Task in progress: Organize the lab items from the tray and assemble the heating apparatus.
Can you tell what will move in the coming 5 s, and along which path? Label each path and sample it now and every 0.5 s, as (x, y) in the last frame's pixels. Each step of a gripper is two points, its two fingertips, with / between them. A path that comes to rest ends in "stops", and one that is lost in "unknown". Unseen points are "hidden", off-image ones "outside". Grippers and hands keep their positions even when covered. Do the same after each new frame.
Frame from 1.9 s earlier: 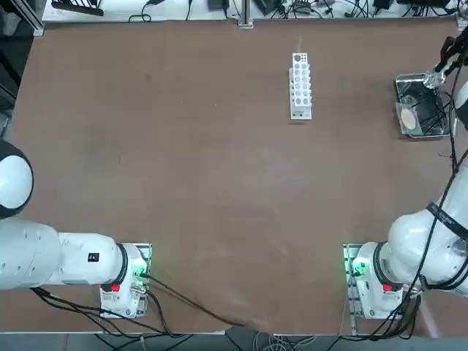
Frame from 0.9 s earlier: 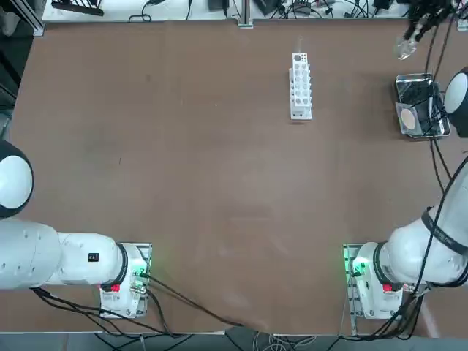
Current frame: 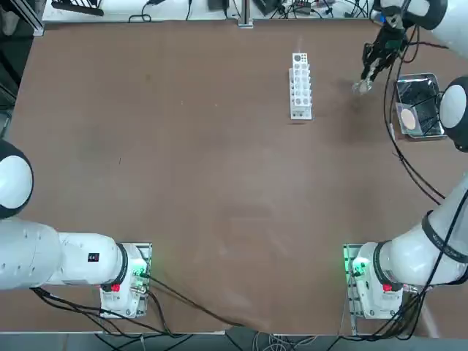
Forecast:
glass alcohol lamp: (362, 86) (350, 97) (350, 101) stops
right gripper: (363, 78)/(371, 80) (352, 90)/(361, 93) (351, 94)/(359, 97) (351, 97)/(359, 99) (351, 98)/(361, 100) (349, 93)/(365, 96) (366, 64)/(385, 68) (388, 52)/(407, 59) (414, 57)/(431, 67) (437, 64)/(452, 78) (441, 74)/(453, 90)

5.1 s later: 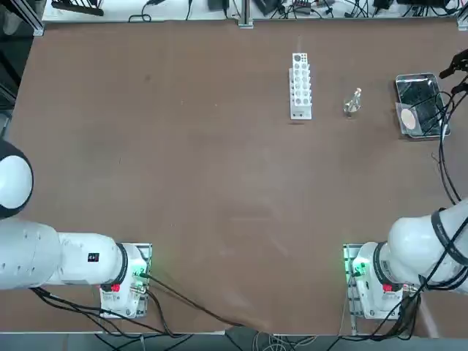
right gripper: (441, 76)/(453, 92) (437, 80)/(449, 97) (434, 85)/(447, 101) (431, 87)/(444, 103) (430, 88)/(443, 103) (431, 89)/(442, 103) (431, 91)/(442, 104) (432, 92)/(441, 103) (434, 93)/(441, 103) stops

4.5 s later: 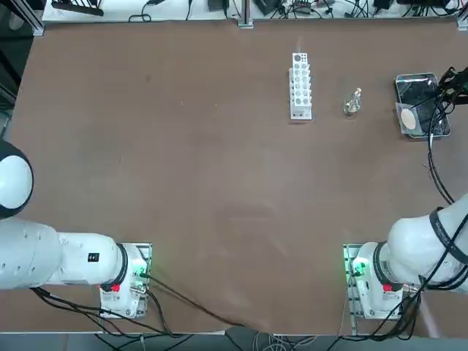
black wire tripod stand: (434, 110) (434, 110) (435, 110) (436, 110) (437, 110) (442, 100) (449, 79) (435, 67) (409, 64) (383, 69) (365, 86)
right gripper: (435, 94)/(440, 102) (436, 95)/(440, 101) (436, 95)/(440, 101) (437, 96)/(440, 101) (438, 96)/(441, 100) (440, 88)/(443, 92) (446, 63)/(450, 68) (432, 49)/(437, 54) (404, 48)/(409, 52) (375, 53)/(380, 57) (356, 72)/(361, 76)

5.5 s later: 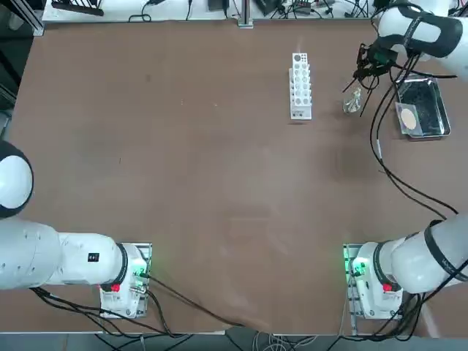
black wire tripod stand: (362, 90) (360, 92) (357, 94) (355, 96) stops
right gripper: (354, 76)/(359, 79) (352, 79)/(357, 82) (349, 80)/(354, 83) (347, 83)/(352, 86) (346, 84)/(353, 88) (344, 80)/(356, 88) (352, 71)/(369, 81) (369, 60)/(390, 68) (392, 68)/(415, 70) (402, 82)/(426, 80) (399, 98)/(423, 94)

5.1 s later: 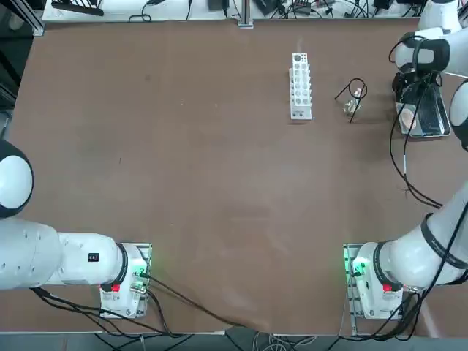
right gripper: (398, 102)/(422, 97) (394, 110)/(416, 105) (391, 113)/(412, 108) (392, 117)/(410, 111) (393, 118)/(409, 113) (393, 118)/(408, 113) (394, 119)/(405, 114) (394, 119)/(403, 115) (394, 119)/(400, 115) stops

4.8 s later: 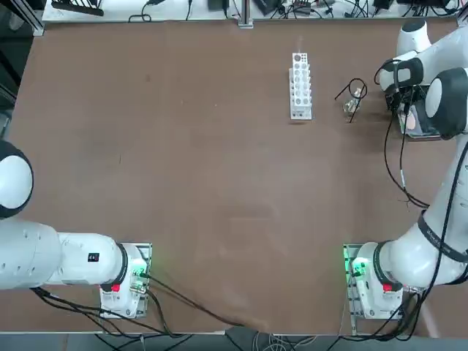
wire gauze with white centre: (409, 118) (409, 118) (410, 118) (411, 117) (412, 115) (413, 114) (413, 113) (414, 104) (413, 84) (412, 59) hidden
right gripper: (395, 116)/(399, 114) (396, 115)/(400, 113) (397, 113)/(401, 111) (399, 111)/(402, 109) (401, 105)/(405, 104) (404, 100)/(408, 99) (406, 97)/(409, 95) (408, 87)/(412, 86) (408, 67)/(411, 65) (407, 43)/(410, 42) outside

